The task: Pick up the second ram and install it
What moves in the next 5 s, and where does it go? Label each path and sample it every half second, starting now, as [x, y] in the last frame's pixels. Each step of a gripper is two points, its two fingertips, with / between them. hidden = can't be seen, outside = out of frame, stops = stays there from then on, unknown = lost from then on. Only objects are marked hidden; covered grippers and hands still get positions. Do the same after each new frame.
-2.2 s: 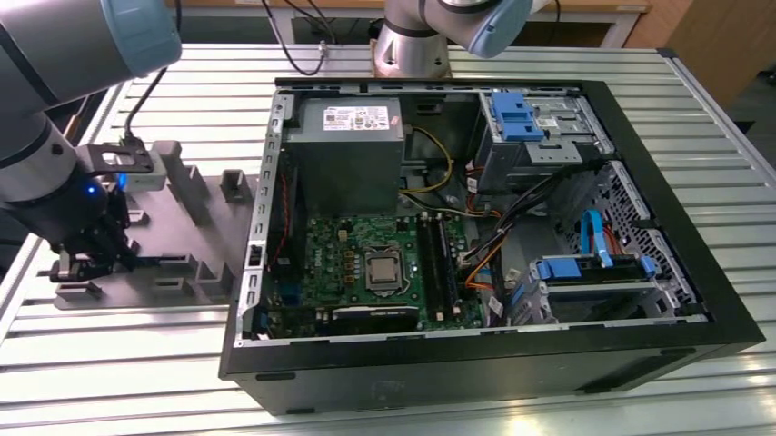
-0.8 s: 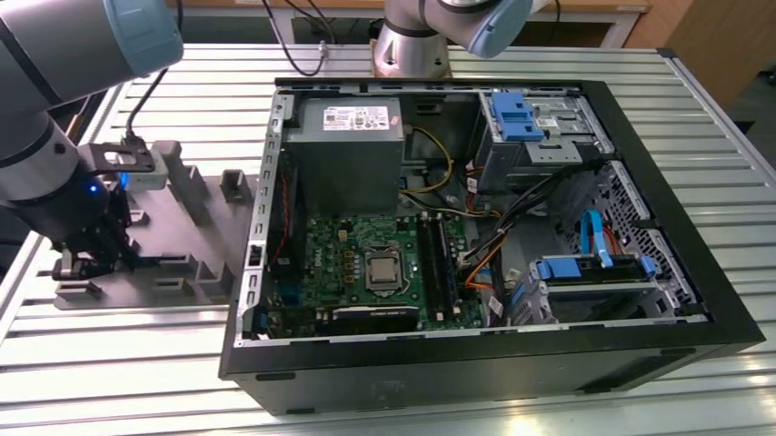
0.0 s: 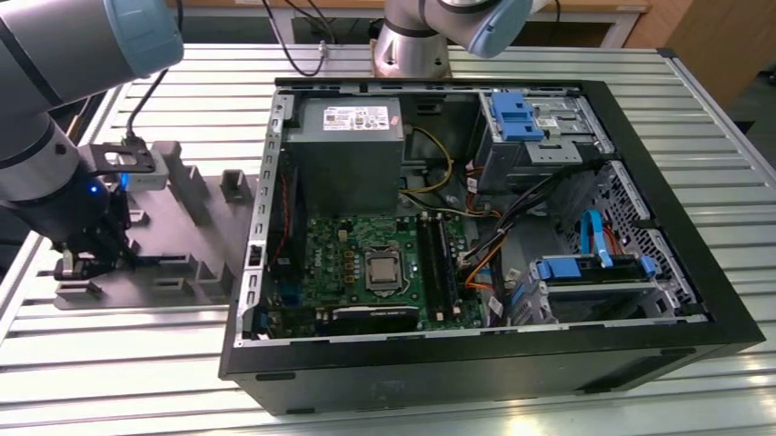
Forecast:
RAM stick: [132, 262] [131, 261] [130, 260] [128, 259] [127, 258] [126, 256] [124, 254] [122, 252] [120, 249] [117, 246] [114, 244]
gripper: [128, 264]/[127, 267] [128, 265]/[127, 267] [128, 265]/[127, 268] [126, 263]/[125, 266] [122, 259]/[121, 262] [118, 255]/[117, 258] [118, 254]/[117, 257] [118, 254]/[116, 257] [117, 253]/[115, 256] [113, 250]/[112, 253] [111, 247]/[109, 250]

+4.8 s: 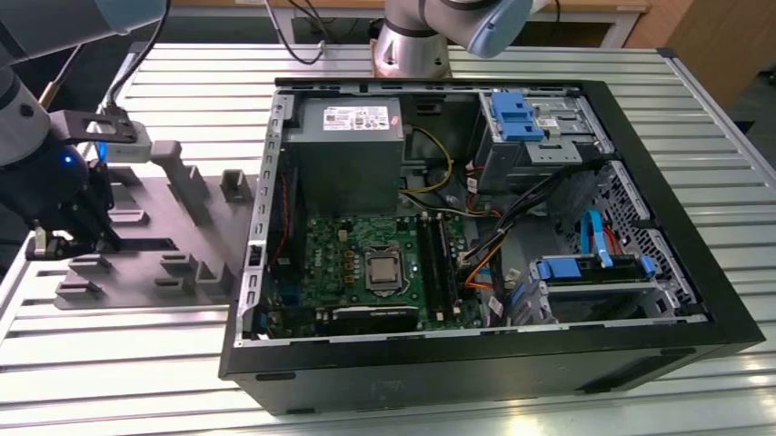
RAM stick: [115, 245] [113, 242] [111, 240] [109, 238] [108, 236] [107, 234] [106, 233] stops
gripper: [111, 248]/[110, 251] [109, 245]/[108, 248] [106, 242]/[104, 245] [103, 239]/[102, 243] [102, 239]/[101, 242] [101, 238]/[100, 241] [100, 237]/[99, 240] stops

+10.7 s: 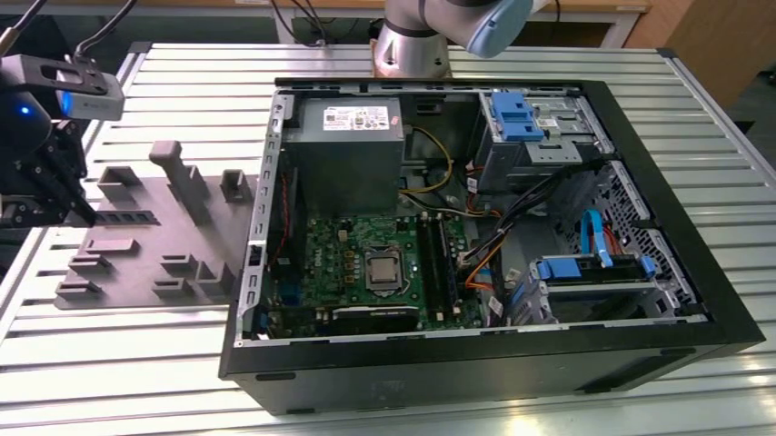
RAM stick: [93, 218] [92, 217] [91, 215] [90, 214] [89, 213] [88, 211] [86, 210] stops
gripper: [86, 222]/[84, 225] [84, 221]/[83, 224] [82, 218]/[80, 221] [81, 217]/[79, 221] [80, 216]/[78, 220] [78, 215]/[76, 218] stops

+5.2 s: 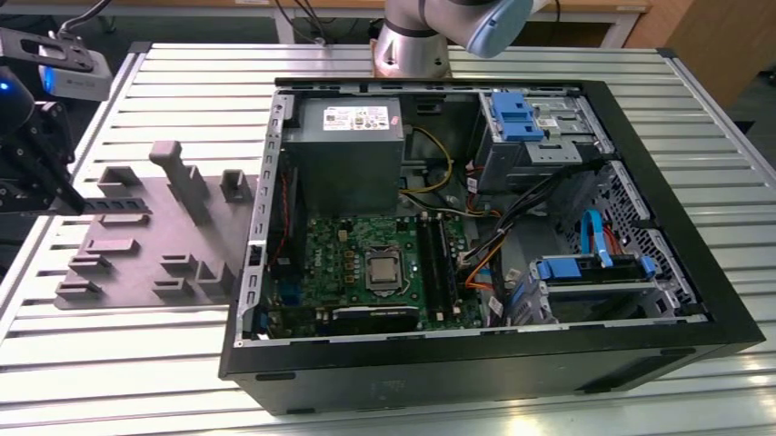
RAM stick: [82, 206] [81, 205] [80, 203] [79, 202] [78, 201] [75, 198] [72, 196] [69, 193] [66, 190] [62, 187] [58, 183]
gripper: [74, 210]/[72, 213] [72, 209]/[71, 212] [71, 207]/[69, 211] [70, 206]/[68, 210] [68, 205]/[66, 208] [66, 202]/[64, 206] [63, 200]/[62, 203] [61, 197]/[59, 201] [58, 194]/[56, 197] [55, 191]/[53, 195] [51, 188]/[50, 191]

